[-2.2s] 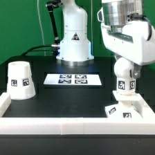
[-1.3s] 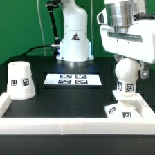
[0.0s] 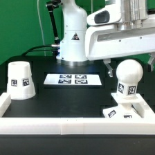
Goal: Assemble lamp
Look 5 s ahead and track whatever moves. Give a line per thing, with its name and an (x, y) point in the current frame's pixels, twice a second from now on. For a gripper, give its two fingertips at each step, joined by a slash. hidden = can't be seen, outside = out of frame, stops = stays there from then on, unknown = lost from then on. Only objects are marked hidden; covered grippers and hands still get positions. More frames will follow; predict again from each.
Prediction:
gripper: (116, 76)/(145, 71) (115, 78)/(139, 71) (121, 78)/(133, 71) (132, 81)/(130, 74) (132, 81)/(126, 74) (129, 80)/(128, 75) (122, 79)/(134, 75) (119, 79)/(138, 76) (115, 77)/(140, 77) (114, 76)/(139, 78) (117, 74)/(138, 78)

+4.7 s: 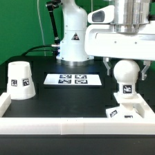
gripper: (114, 76)/(139, 78) (120, 73)/(137, 78) (124, 73)/(134, 81) (125, 73)/(139, 81) (121, 73)/(147, 76) (117, 75)/(147, 75) (116, 78)/(144, 74) (118, 79)/(139, 73) (124, 81)/(132, 73) (131, 82)/(128, 74) (129, 82)/(127, 75)

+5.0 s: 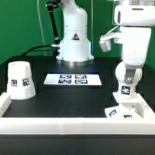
white lamp bulb: (128, 78) (128, 79) (128, 78) (126, 78) (124, 78) (123, 78) (122, 78) stops
white lamp base: (125, 111) (125, 111) (125, 110) (124, 110) (122, 110) (120, 110) stops
gripper: (129, 82)/(127, 75) (122, 81)/(133, 76) (118, 80)/(137, 76) (114, 78)/(138, 77) (112, 76)/(137, 79) (111, 75)/(138, 79) (111, 74)/(140, 78) (103, 65)/(131, 67) (71, 60)/(96, 60) (60, 65)/(85, 65) (47, 65)/(72, 65)

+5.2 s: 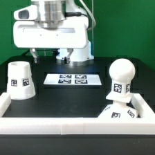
white lamp shade: (21, 81) (21, 81) (21, 81) (21, 81) (21, 81) (20, 80) (22, 79) (40, 71) (64, 53) (69, 50) (91, 40)
gripper: (38, 63)/(62, 63) (25, 60)/(49, 61) (24, 61)/(48, 61) (19, 64)/(42, 64) (19, 69)/(41, 69) (27, 70)/(33, 70) (29, 70)/(31, 70) (54, 61)/(55, 61) (77, 38)/(78, 38) (77, 39)/(79, 39) (106, 24)/(108, 24)

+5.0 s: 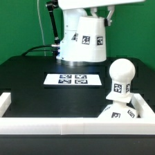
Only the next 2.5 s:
white lamp bulb: (122, 77) (121, 77) (120, 77) (119, 77) (118, 77) hidden
white lamp base: (119, 110) (118, 110) (117, 110) (116, 110) stops
white lamp shade: (91, 40) (101, 44) (111, 47) (118, 52) (117, 65) (117, 79)
gripper: (106, 24)/(108, 24) (130, 17)/(132, 17) (136, 31)/(138, 31) (132, 36)/(134, 36) (132, 52)/(134, 52) (130, 56)/(132, 56)

